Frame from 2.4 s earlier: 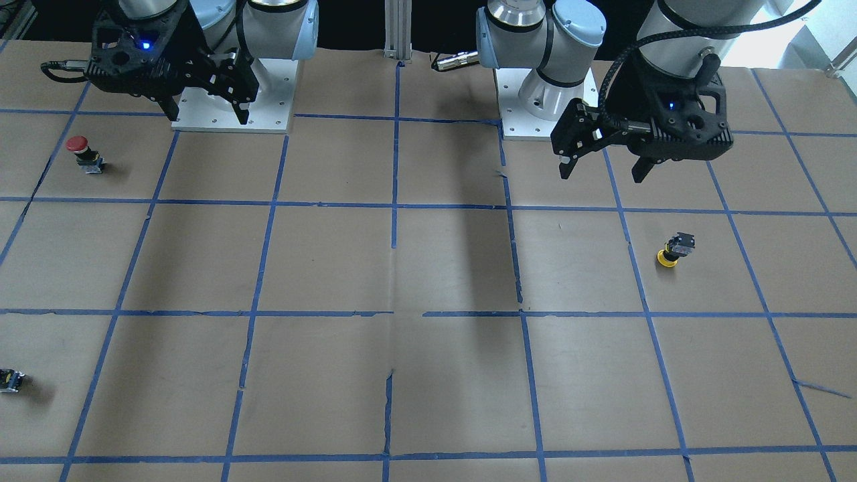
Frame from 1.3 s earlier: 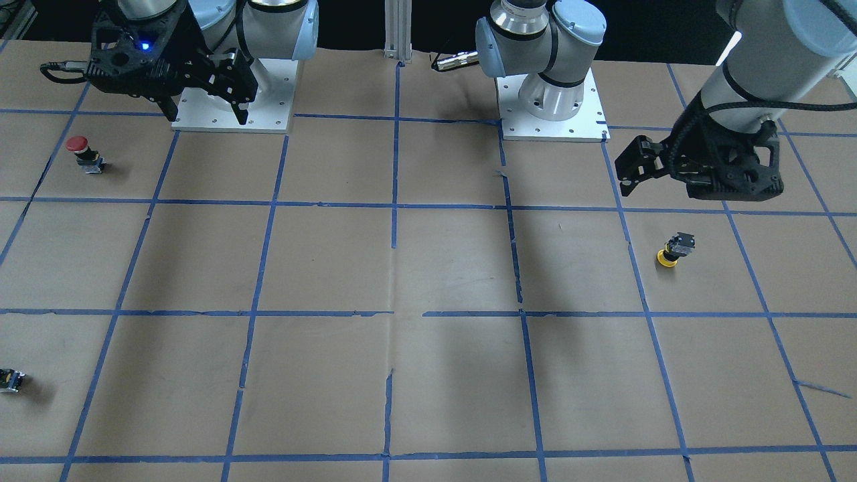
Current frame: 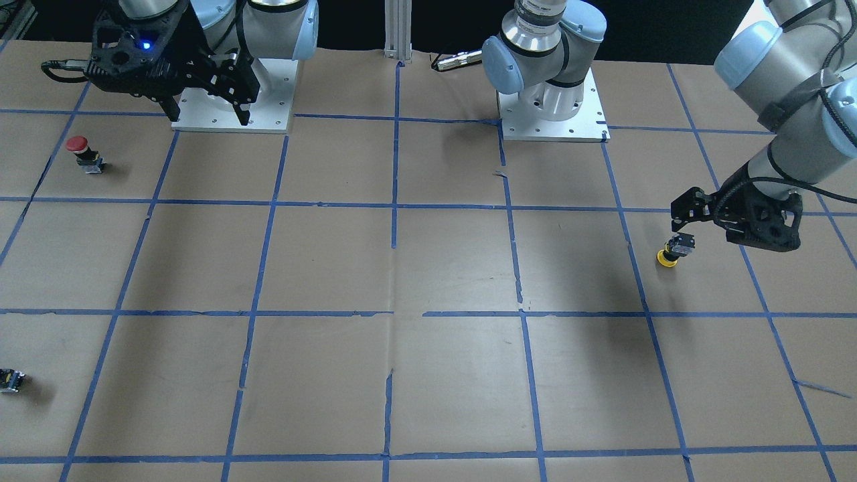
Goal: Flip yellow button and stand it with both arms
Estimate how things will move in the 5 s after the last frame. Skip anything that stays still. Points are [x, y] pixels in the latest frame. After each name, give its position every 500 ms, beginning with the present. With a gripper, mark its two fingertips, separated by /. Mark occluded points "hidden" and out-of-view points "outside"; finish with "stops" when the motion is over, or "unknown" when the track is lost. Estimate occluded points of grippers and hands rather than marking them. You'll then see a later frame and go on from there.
yellow push button: [676, 249] [676, 249] [676, 249] [676, 249] [678, 250] [682, 252] [678, 254] [621, 251] [535, 211] [452, 158] [408, 113]
robot's left gripper: [724, 235]/[675, 227] [705, 240]/[659, 231] [710, 249]/[665, 237] [706, 251]/[662, 239] [702, 249]/[662, 239] [691, 249]/[672, 244] [701, 252]/[681, 247] [654, 253]/[636, 244] [542, 224]/[525, 210] [466, 162]/[454, 143] [421, 116]/[413, 92]
robot's right gripper: [244, 121]/[180, 117] [244, 121]/[180, 117] [243, 122]/[180, 117] [243, 121]/[179, 117] [240, 120]/[176, 115] [239, 119]/[175, 114] [239, 119]/[175, 114] [230, 132]/[173, 116] [252, 149]/[216, 126] [244, 151]/[233, 125] [267, 131]/[265, 107]

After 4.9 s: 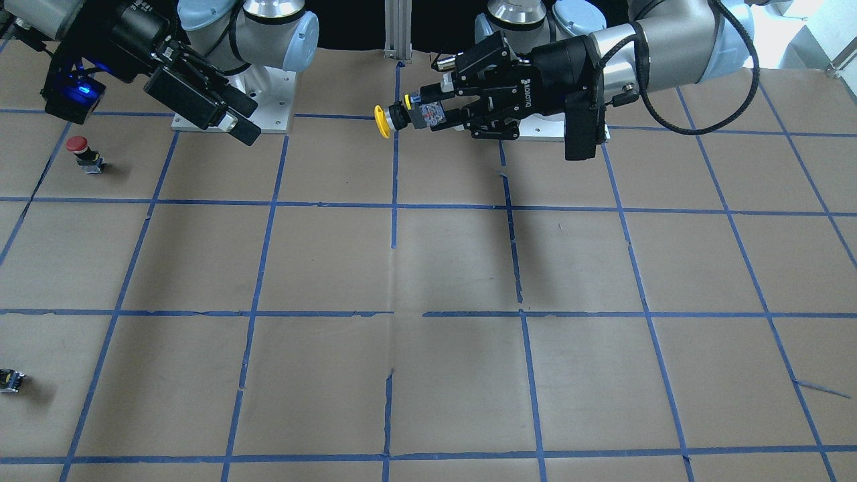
yellow push button: [410, 116] [402, 101] [393, 85] [388, 73] [390, 76] [391, 76] [391, 76] [391, 76] [391, 77] [391, 77] [362, 97]
robot's left gripper: [428, 124]/[420, 101] [411, 95]/[405, 68] [406, 88]/[402, 59] [405, 88]/[402, 59] [406, 91]/[402, 61] [405, 94]/[402, 65] [405, 93]/[403, 64] [405, 93]/[403, 63] [406, 95]/[404, 66] [406, 93]/[403, 63] [414, 103]/[410, 41]
robot's right gripper: [258, 136]/[256, 111] [299, 111]/[296, 91] [341, 89]/[332, 72] [349, 78]/[341, 63] [353, 78]/[346, 62] [356, 83]/[350, 66] [359, 91]/[353, 74] [360, 91]/[355, 74] [367, 85]/[365, 75] stops

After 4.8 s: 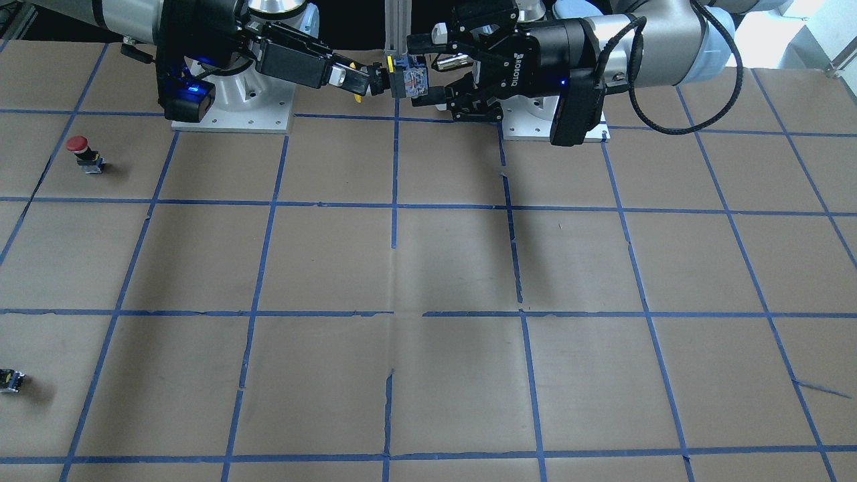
yellow push button: [391, 78] [332, 116] [272, 155] [208, 192] [124, 219] [74, 235] [55, 242] [36, 249] [42, 249] [47, 249] [49, 248]
robot's left gripper: [407, 95]/[404, 56] [417, 104]/[413, 39] [431, 127]/[414, 77] [464, 156]/[434, 121] [538, 178]/[492, 163] [617, 180]/[559, 177] [626, 185]/[561, 183] [630, 183]/[563, 179] [641, 181]/[573, 176] [641, 187]/[572, 182] [641, 187]/[573, 184]
robot's right gripper: [367, 84]/[365, 75] [352, 92]/[351, 83] [264, 156]/[263, 147] [194, 192]/[182, 181] [103, 223]/[90, 206] [54, 243]/[42, 224] [43, 257]/[33, 237] [35, 254]/[26, 235] [39, 252]/[30, 233] [44, 254]/[35, 235] [46, 254]/[35, 233]

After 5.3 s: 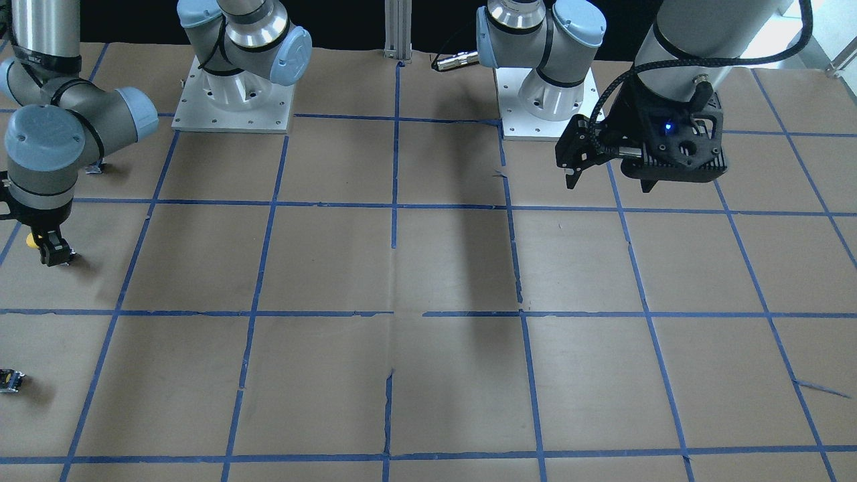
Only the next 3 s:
robot's right gripper: [48, 258]/[31, 223] [54, 251]/[29, 209] [65, 224]/[26, 187] [140, 204]/[85, 178] [237, 153]/[174, 140] [252, 147]/[189, 139] [240, 147]/[177, 138]

